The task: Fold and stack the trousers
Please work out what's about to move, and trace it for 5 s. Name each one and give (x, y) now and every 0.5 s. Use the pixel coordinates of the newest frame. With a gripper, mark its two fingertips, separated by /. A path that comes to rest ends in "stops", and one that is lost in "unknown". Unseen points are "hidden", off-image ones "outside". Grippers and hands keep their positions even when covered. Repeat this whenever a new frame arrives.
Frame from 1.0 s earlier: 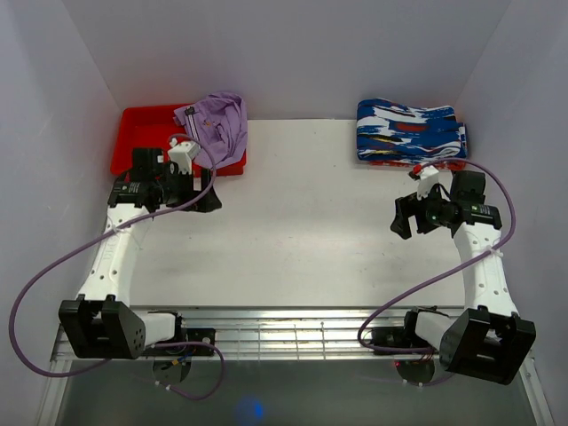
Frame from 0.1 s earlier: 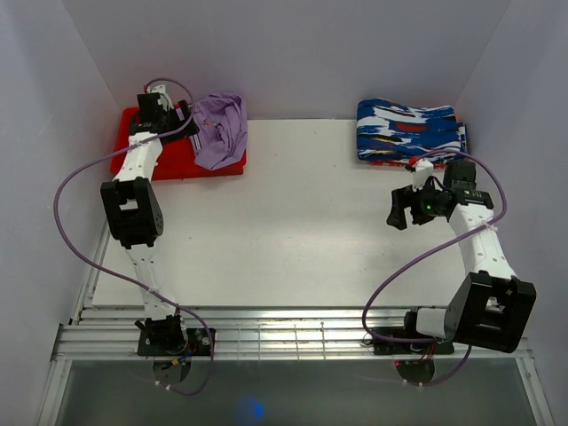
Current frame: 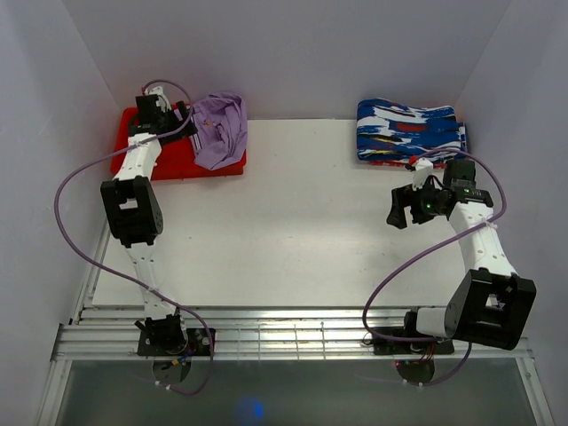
purple trousers: (217, 129) (217, 129) (218, 129) (211, 108) (282, 97) (315, 182) (315, 194) (313, 196) (311, 197) (311, 195) (333, 190)
robot's left gripper: (175, 138)/(197, 130) (198, 151)/(215, 143) (214, 136)/(215, 136) (210, 68)/(210, 68) (296, 76)/(296, 76) (348, 181)/(349, 182) (364, 202)/(369, 213) (343, 181)/(342, 202) (225, 141)/(242, 140) (218, 148)/(236, 147) (210, 152)/(231, 157)
robot's right gripper: (387, 220)/(410, 212) (386, 219)/(409, 211) (388, 213)/(410, 205) (388, 205)/(411, 196) (390, 195)/(414, 183) (421, 197)/(449, 188) (414, 204)/(437, 196) (404, 207)/(427, 198) (336, 210)/(351, 189) (308, 247)/(312, 222) (373, 181)/(373, 181)

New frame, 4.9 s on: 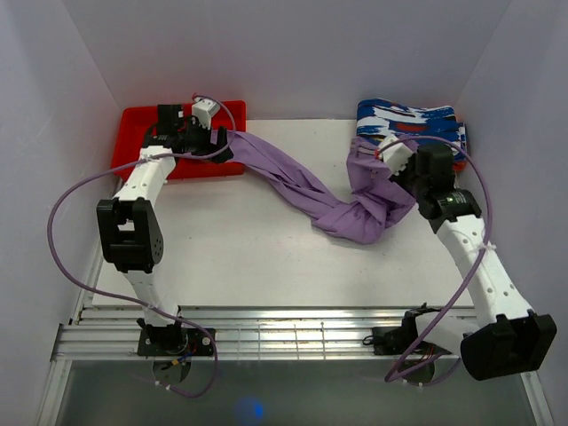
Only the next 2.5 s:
purple trousers: (332, 189) (339, 199) (339, 199) (337, 198) (334, 221) (330, 245)
robot's left gripper: (213, 147)/(233, 155) (267, 174)/(267, 200) (263, 154)/(262, 178) (258, 132)/(260, 137) (239, 117)/(239, 117) (226, 188)/(226, 188)
robot's right gripper: (413, 175)/(414, 174) (446, 225)/(446, 224) (447, 227)/(447, 227) (446, 228)/(447, 227) (451, 218)/(452, 218) (460, 217)/(461, 217)

